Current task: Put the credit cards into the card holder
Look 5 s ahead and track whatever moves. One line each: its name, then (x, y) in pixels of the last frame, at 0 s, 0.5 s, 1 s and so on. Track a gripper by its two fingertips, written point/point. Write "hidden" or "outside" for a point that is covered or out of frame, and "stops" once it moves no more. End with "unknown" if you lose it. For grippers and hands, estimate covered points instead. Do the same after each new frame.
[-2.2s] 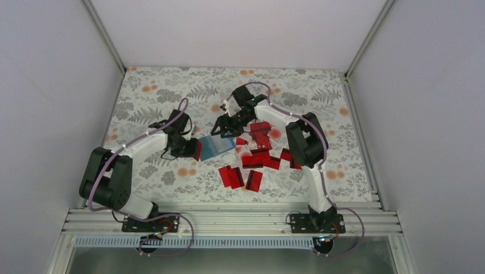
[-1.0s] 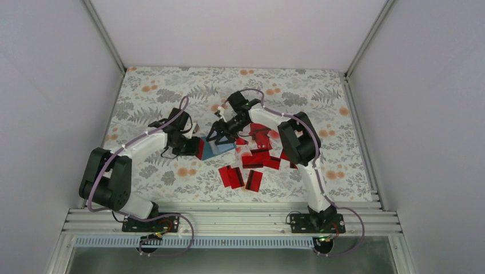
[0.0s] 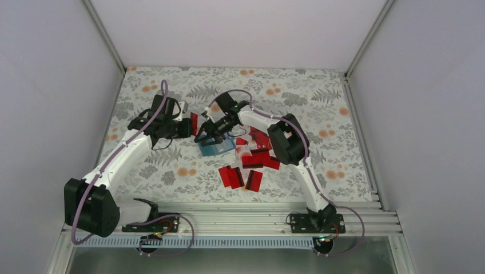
red credit card: (193, 124) (194, 131) (196, 142) (196, 146) (197, 148) (196, 143) (199, 135) (205, 136) (208, 142) stops
robot's left gripper: (192, 129)/(193, 129) (193, 140)/(193, 140) (194, 147)/(194, 147) (194, 150)/(194, 150) (194, 153)/(195, 152) (195, 149)/(195, 149) (194, 133)/(194, 133) (204, 141)/(204, 140) (206, 146)/(206, 146) stops
robot's right gripper: (195, 141)/(202, 145) (211, 126)/(221, 128) (218, 137)/(229, 139) (217, 140)/(227, 142) (210, 141)/(219, 143) (204, 142)/(212, 146) (203, 145)/(211, 149) (204, 146)/(211, 149) (207, 148)/(215, 151) (220, 135)/(229, 137) (229, 141)/(237, 143)

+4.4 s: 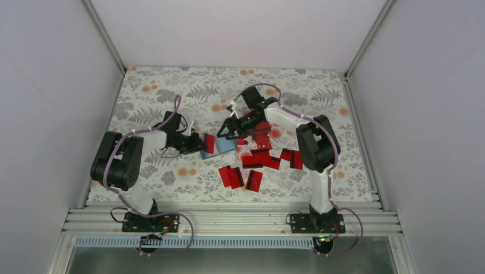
blue card holder: (217, 145) (218, 144) (218, 143) (218, 143) (217, 142) (216, 141) (214, 140) (213, 139) (212, 139) stops
robot's left gripper: (206, 147)/(207, 147) (208, 147)/(208, 147) (210, 147)/(210, 147) (211, 145)/(211, 145) (212, 144)/(212, 143) (212, 143)/(213, 143) (215, 144)/(215, 144) (214, 145)/(216, 144) (209, 143)/(218, 139) stops
robot's right gripper: (218, 136)/(227, 138) (228, 141)/(238, 143) (229, 141)/(237, 143) (229, 142)/(237, 143) (227, 143)/(235, 145) (227, 144)/(234, 146) (225, 144)/(233, 146) (225, 144)/(232, 146) (224, 144)/(231, 146) (223, 143)/(230, 145) (221, 140)/(228, 142)

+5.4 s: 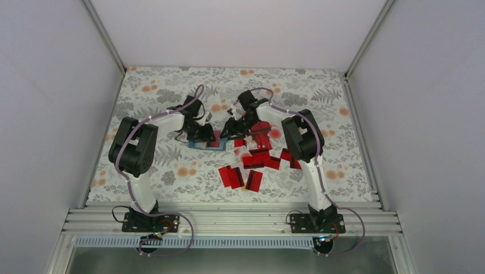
blue card holder: (208, 139) (216, 143) stops
red credit card: (214, 139) (221, 139) (224, 138) (225, 138) (225, 139) (225, 139) (225, 138) (224, 138) (224, 138) (223, 139) hidden
robot's left gripper: (208, 141)/(215, 140) (217, 142)/(224, 142) (215, 139)/(224, 139) (213, 138)/(218, 138) (215, 142)/(217, 142) (216, 143)/(217, 143) (216, 143)/(218, 143) (217, 142)/(218, 142) (217, 142)/(218, 142) (217, 142)/(218, 142) (208, 132)/(209, 132)
robot's right gripper: (221, 137)/(227, 139) (218, 135)/(224, 137) (223, 129)/(236, 130) (223, 128)/(233, 129) (215, 141)/(225, 142) (224, 137)/(233, 138) (223, 138)/(232, 139) (223, 137)/(232, 138) (221, 139)/(230, 140) (218, 139)/(227, 139) (214, 139)/(223, 139)

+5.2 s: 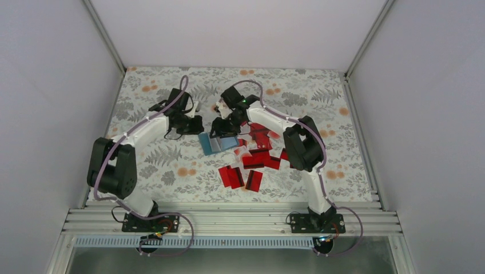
robot's left gripper: (202, 130)/(203, 130) (185, 125)/(186, 125) (184, 119)/(185, 119) (220, 128)/(221, 128) (218, 141)/(220, 141) (223, 132)/(228, 134) (240, 145)/(245, 148) (244, 151)/(249, 154) (245, 151)/(251, 153) (249, 158)/(255, 159) (249, 160)/(255, 160)
robot's right gripper: (210, 137)/(220, 137) (194, 141)/(202, 142) (203, 126)/(211, 125) (246, 131)/(255, 132) (256, 128)/(265, 129) (269, 141)/(280, 144) (267, 160)/(277, 168) (263, 156)/(273, 166) (263, 166)/(272, 176) (258, 162)/(266, 173) (252, 156)/(259, 167)

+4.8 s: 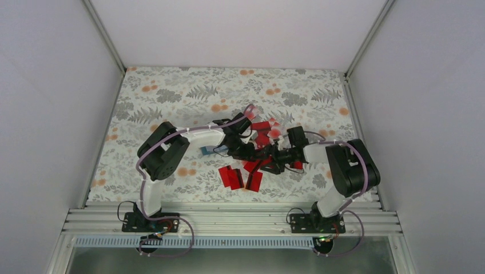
red card with black stripe: (253, 163) (252, 162) (250, 161) (249, 160) (247, 160) (246, 160) (244, 160) (243, 160) (241, 160) (238, 159) (236, 159)
robot's left gripper: (249, 160)/(256, 161) (248, 159)/(254, 160) (251, 159)/(256, 159) (236, 160)/(245, 161) (235, 165)/(246, 167) (238, 165)/(250, 166) (238, 166)/(250, 166) (241, 157)/(252, 156) (227, 161)/(241, 161) (229, 166)/(243, 165) (229, 167)/(242, 165)
robot's right gripper: (253, 157)/(260, 168) (252, 156)/(259, 166) (251, 154)/(258, 163) (250, 154)/(258, 162) (247, 155)/(255, 161) (245, 157)/(253, 162) (245, 158)/(252, 163) (244, 159)/(251, 164) (243, 159)/(250, 163) (238, 160)/(245, 164) (237, 161)/(244, 165)

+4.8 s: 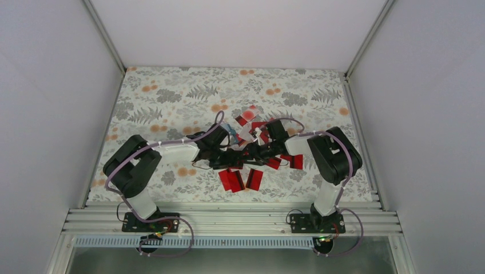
red card with black stripe: (236, 159) (236, 159) (236, 158) (236, 158) (236, 158) (236, 158) (234, 157) (233, 154) (225, 138) (215, 137) (210, 136)
robot's left gripper: (230, 167)/(243, 165) (230, 165)/(242, 162) (234, 159)/(244, 156) (235, 158)/(242, 156) (235, 157)/(241, 156) (236, 159)/(241, 158) (232, 155)/(232, 155) (231, 154)/(232, 154) (221, 134)/(222, 134) (206, 130)/(207, 130) (209, 134)/(209, 134)
robot's right gripper: (238, 160)/(244, 165) (237, 161)/(244, 165) (236, 162)/(242, 165) (236, 162)/(242, 166) (236, 162)/(242, 166) (239, 164)/(242, 166) (240, 166)/(243, 168) (244, 166)/(248, 168) (242, 144)/(250, 145) (231, 127)/(240, 129) (223, 122)/(230, 123)

